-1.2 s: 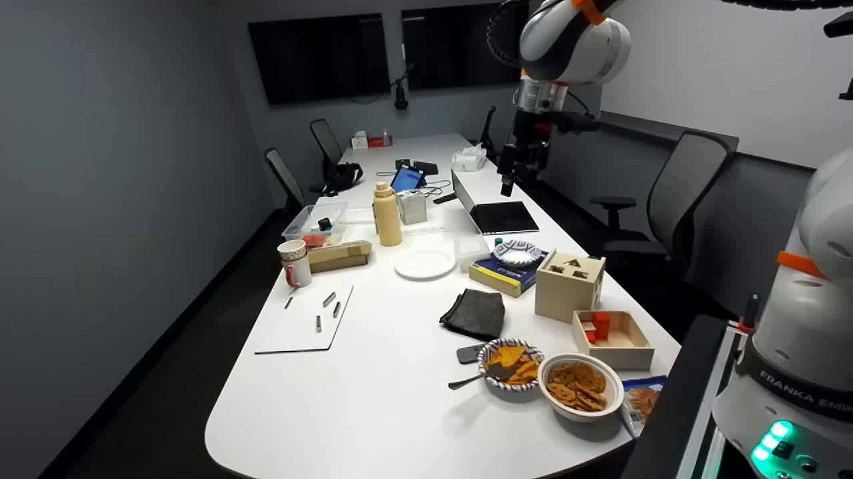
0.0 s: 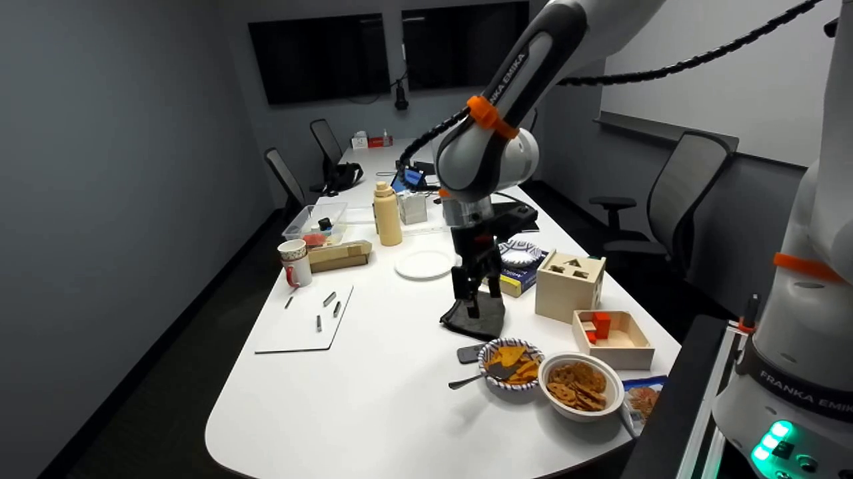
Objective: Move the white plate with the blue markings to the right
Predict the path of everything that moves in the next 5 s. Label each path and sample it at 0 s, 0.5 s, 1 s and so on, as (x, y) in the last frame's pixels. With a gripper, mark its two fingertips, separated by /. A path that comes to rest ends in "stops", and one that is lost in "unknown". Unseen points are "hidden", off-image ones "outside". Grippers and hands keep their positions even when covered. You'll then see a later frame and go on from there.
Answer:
white plate with blue markings: (512, 366) (512, 366) (513, 367) (513, 367) (513, 367) (514, 367) (514, 367) (517, 365) (523, 360) (531, 356) (539, 351)
metal spoon: (482, 377) (482, 377) (482, 377) (482, 377) (482, 377) (482, 377) (481, 378) (484, 374) (489, 364) (498, 353) (506, 344)
gripper: (495, 297)/(476, 316) (497, 341)/(466, 364) (516, 368)/(477, 389) (526, 376)/(488, 398) (521, 364)/(487, 388) (523, 367)/(491, 392) (525, 368)/(492, 392) (527, 363)/(495, 386) (531, 355)/(499, 377) (534, 346)/(502, 366) (538, 336)/(507, 355)

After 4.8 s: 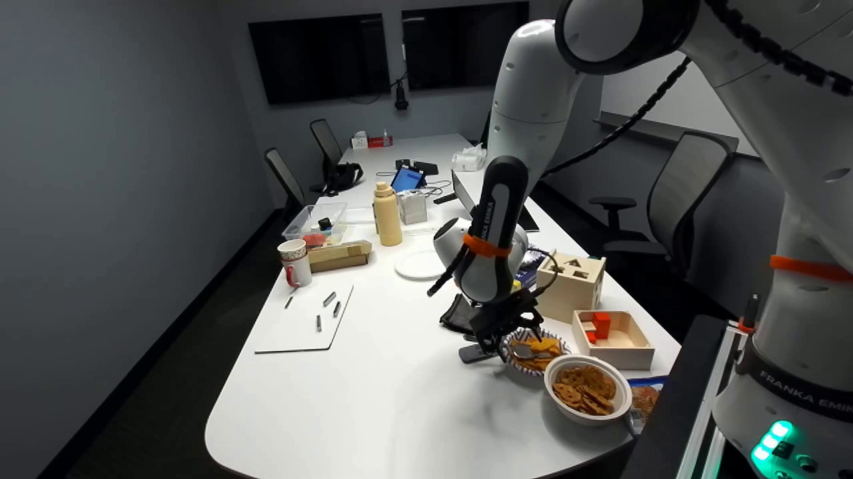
white plate with blue markings: (537, 353) (543, 350) (544, 350) (544, 349) (545, 349) (545, 349) (546, 349) (546, 346) (547, 344) stops
metal spoon: (503, 346) (511, 340) (512, 338) (512, 337) (512, 337) (512, 337) (513, 337) (514, 333) (516, 330) stops
gripper: (537, 339)/(505, 358) (539, 332)/(508, 350) (538, 328)/(507, 346) (525, 330)/(497, 352) (535, 338)/(509, 363) (548, 340)/(523, 367) (550, 341)/(525, 368) (549, 336)/(524, 362) (549, 333)/(525, 359) (549, 329)/(523, 354) (547, 324)/(521, 347)

